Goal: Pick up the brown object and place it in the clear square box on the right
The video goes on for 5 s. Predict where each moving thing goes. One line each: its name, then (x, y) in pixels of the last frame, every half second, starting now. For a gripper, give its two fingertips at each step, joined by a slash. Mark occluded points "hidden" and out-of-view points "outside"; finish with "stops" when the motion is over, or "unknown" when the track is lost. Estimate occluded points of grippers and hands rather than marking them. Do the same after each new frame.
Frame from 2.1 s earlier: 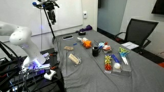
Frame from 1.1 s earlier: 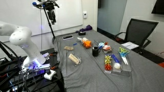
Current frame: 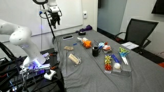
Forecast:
gripper: (56, 28)/(59, 25) (59, 34)/(62, 30) (60, 37)/(63, 34) (60, 38)/(63, 34) (60, 40)/(63, 36) (63, 43)/(65, 39) (63, 46)/(65, 43) (64, 47)/(66, 44) (65, 48)/(67, 45) (65, 49)/(67, 46) (67, 49)/(68, 47)

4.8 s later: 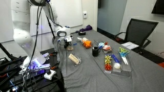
brown rectangular block: (69, 48) (69, 48) (70, 46) (69, 44) (69, 42) (70, 42) (71, 42) (74, 42) (75, 43) (76, 44) (77, 46)
gripper: (66, 50)/(68, 47) (67, 49)/(68, 47) (67, 48)/(68, 46) (66, 45)/(68, 43) (66, 44)/(67, 42) (66, 43)/(68, 41) (67, 43)/(70, 41) (70, 44)/(72, 41) (71, 45)/(74, 42) stops

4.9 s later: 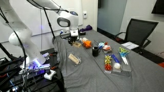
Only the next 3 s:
brown rectangular block: (77, 44) (79, 50) (81, 55) (82, 55) stops

